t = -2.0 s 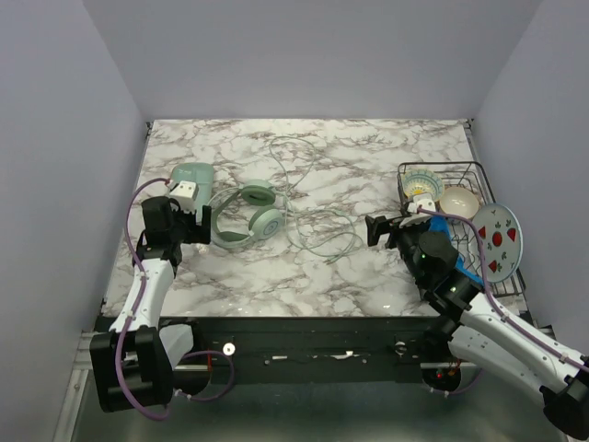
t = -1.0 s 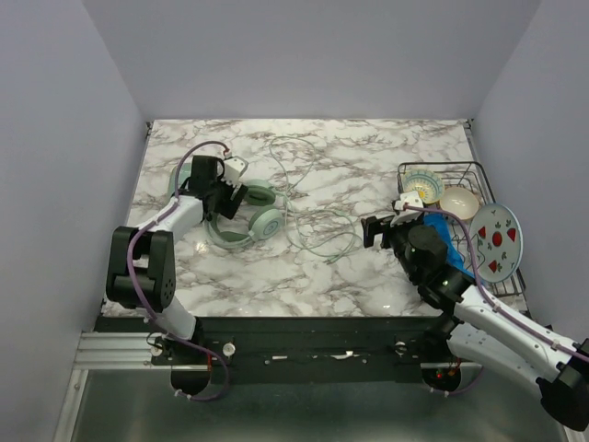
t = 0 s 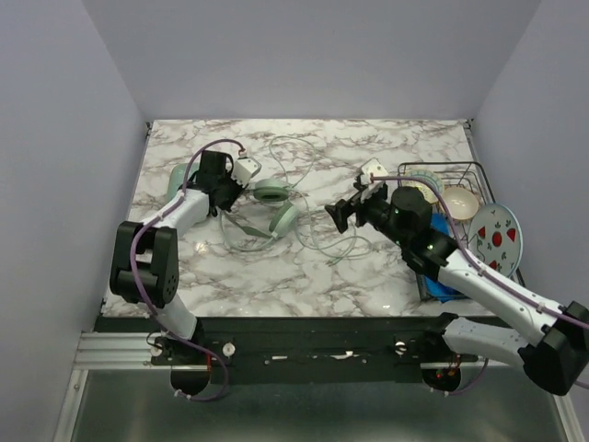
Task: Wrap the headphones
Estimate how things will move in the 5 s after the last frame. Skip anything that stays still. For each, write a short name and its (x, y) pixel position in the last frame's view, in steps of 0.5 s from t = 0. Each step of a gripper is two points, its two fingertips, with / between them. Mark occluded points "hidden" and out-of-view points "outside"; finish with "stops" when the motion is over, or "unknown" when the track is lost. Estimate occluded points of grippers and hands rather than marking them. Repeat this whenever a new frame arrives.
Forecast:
mint green wired headphones: (264, 214) (270, 216) (269, 220) (262, 217) (267, 199) (265, 195) (257, 164) (245, 136) (238, 130) (259, 161) (290, 200)
robot's left gripper: (233, 200)/(233, 200) (243, 199)/(243, 199) (246, 202)/(246, 202) (242, 189)/(250, 199) (228, 175)/(248, 191) (236, 179)/(236, 179) (217, 150)/(217, 150) (191, 111)/(191, 111) (183, 111)/(183, 111) (199, 142)/(199, 142) (256, 167)/(256, 167)
robot's right gripper: (326, 205)/(352, 184) (282, 213)/(294, 182) (283, 211)/(296, 182) (285, 209)/(290, 196) (297, 188)/(307, 177) (296, 188)/(305, 176) (290, 183)/(310, 151) (301, 227)/(316, 196) (319, 228)/(328, 218) (345, 184)/(345, 184) (338, 134)/(338, 134)

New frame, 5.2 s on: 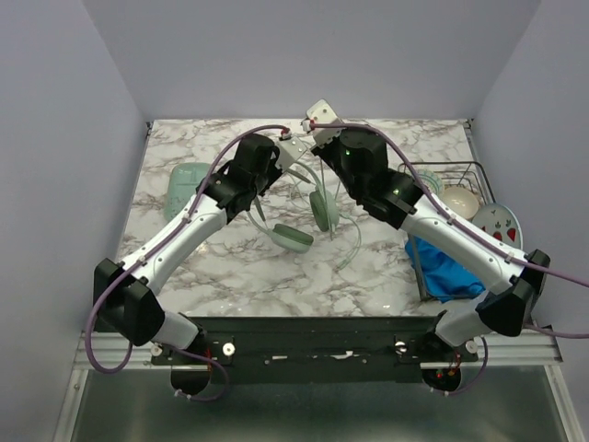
mint green wired headphones: (298, 210) (306, 218) (313, 225) (312, 191) (295, 146) (269, 101) (243, 84) (256, 138) (288, 186) (298, 187) (300, 189)
robot's left gripper: (263, 172)/(263, 172) (277, 176)/(277, 176) (289, 173)/(289, 173) (271, 143)/(271, 143) (255, 115)/(255, 115) (209, 93)/(209, 93) (179, 86)/(179, 86) (196, 119)/(196, 119) (242, 141)/(242, 141) (260, 154)/(260, 154) (264, 162)/(264, 162)
robot's right gripper: (334, 134)/(334, 134) (337, 114)/(337, 114) (309, 150)/(322, 135) (291, 176)/(302, 161) (284, 185)/(292, 178) (279, 187)/(279, 187) (257, 220)/(257, 220) (281, 197)/(281, 197) (329, 159)/(329, 159) (327, 155)/(327, 155) (324, 151)/(326, 148)

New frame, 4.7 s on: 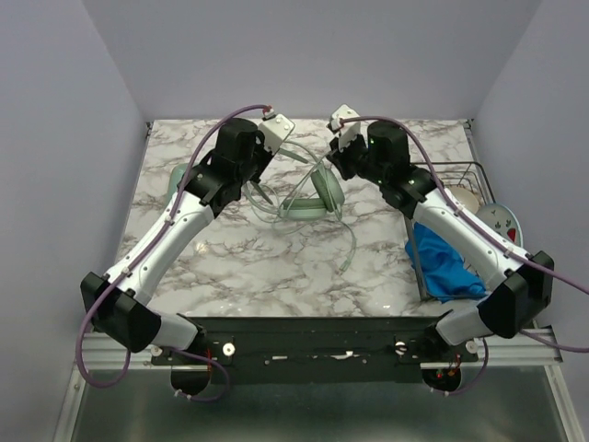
mint green wired headphones: (300, 187) (299, 192) (298, 172) (298, 145) (300, 133) (291, 118) (258, 85) (232, 87) (251, 146) (285, 186) (301, 195)
robot's left gripper: (260, 157)/(260, 157) (263, 157)/(263, 157) (254, 129)/(254, 129) (248, 110)/(248, 110) (249, 100)/(249, 100) (247, 98)/(247, 98) (209, 79)/(209, 79) (174, 90)/(174, 90) (204, 136)/(204, 136) (239, 142)/(239, 142) (264, 156)/(264, 156)
robot's right gripper: (329, 154)/(329, 154) (316, 148)/(326, 139) (288, 160)/(298, 150) (309, 168)/(326, 159) (322, 189)/(347, 171) (298, 196)/(315, 180) (289, 201)/(289, 201) (259, 229)/(259, 229) (281, 212)/(281, 212) (332, 161)/(332, 161) (340, 154)/(340, 154)

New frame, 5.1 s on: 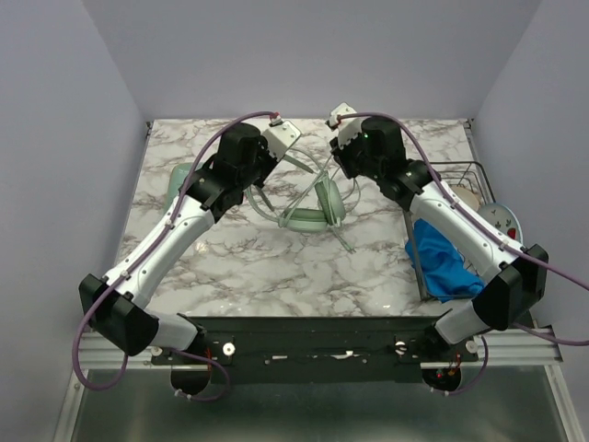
mint green wired headphones: (303, 196) (308, 179) (311, 165) (312, 154) (311, 149) (310, 145) (310, 142) (290, 111) (247, 76) (238, 103) (262, 163)
robot's left gripper: (267, 161)/(267, 161) (273, 155)/(273, 155) (267, 129)/(267, 129) (263, 118)/(263, 118) (262, 113)/(262, 113) (259, 112)/(259, 112) (260, 111)/(260, 111) (253, 105)/(253, 105) (187, 60)/(187, 60) (164, 83)/(164, 83) (211, 130)/(211, 130)
robot's right gripper: (336, 157)/(339, 154) (310, 164)/(321, 152) (288, 179)/(298, 168) (289, 196)/(301, 182) (308, 189)/(328, 177) (335, 193)/(359, 180) (323, 216)/(341, 195) (308, 210)/(309, 210) (276, 248)/(276, 248) (269, 258)/(269, 258) (315, 181)/(315, 181)

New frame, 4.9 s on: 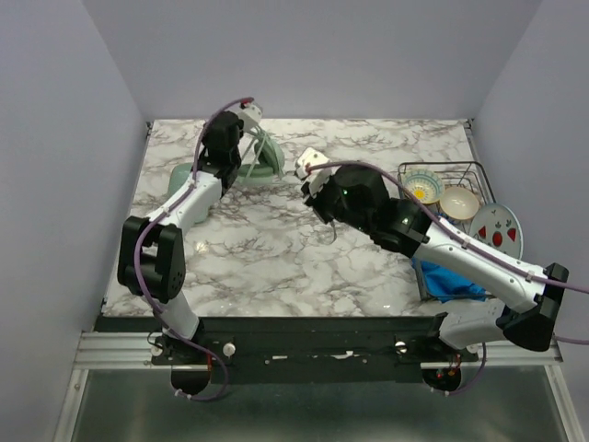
mint green wired headphones: (259, 159) (285, 191) (296, 201) (305, 178) (314, 154) (315, 145) (297, 121) (278, 96) (277, 94) (284, 100) (286, 101)
robot's left gripper: (206, 126)/(206, 126) (243, 147)/(243, 147) (259, 157)/(259, 157) (265, 137)/(265, 137) (268, 120)/(268, 120) (264, 108)/(264, 108) (252, 98)/(252, 98) (226, 95)/(226, 95) (221, 88)/(221, 88) (230, 89)/(230, 89) (230, 86)/(230, 86)
robot's right gripper: (304, 196)/(304, 196) (354, 139)/(354, 139) (371, 139)/(371, 139) (328, 155)/(331, 152) (295, 168)/(301, 162) (296, 173)/(304, 168) (298, 183)/(298, 183) (274, 211)/(278, 207) (274, 177)/(295, 157) (271, 165)/(293, 149) (271, 157)/(285, 145)

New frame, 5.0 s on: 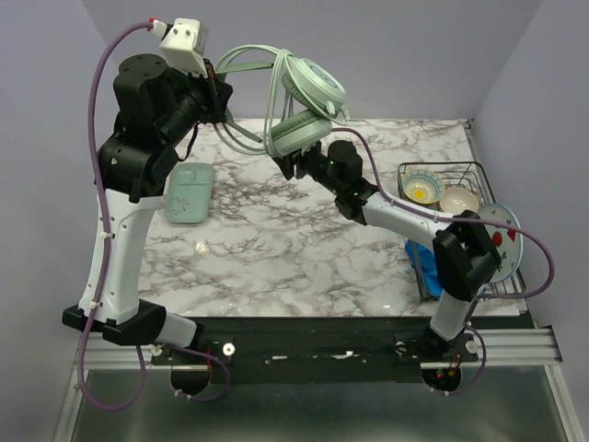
mint green wired headphones: (286, 101) (278, 88) (266, 102) (277, 171) (286, 199) (288, 202) (292, 209) (296, 214) (298, 221) (292, 226) (291, 239)
robot's left gripper: (230, 86)/(230, 86) (222, 81)/(222, 81) (206, 87)/(206, 87) (225, 147)/(225, 147) (253, 168)/(253, 168) (255, 179)/(255, 179) (256, 189)/(256, 189) (266, 198)/(266, 198) stops
robot's right gripper: (271, 157)/(285, 146) (277, 172)/(277, 172) (245, 210)/(245, 210) (288, 218)/(288, 218) (308, 202)/(308, 202) (306, 207)/(316, 195) (305, 214)/(317, 200) (311, 202)/(311, 202) (320, 196)/(323, 193) (324, 209)/(333, 198) (329, 199)/(338, 188)

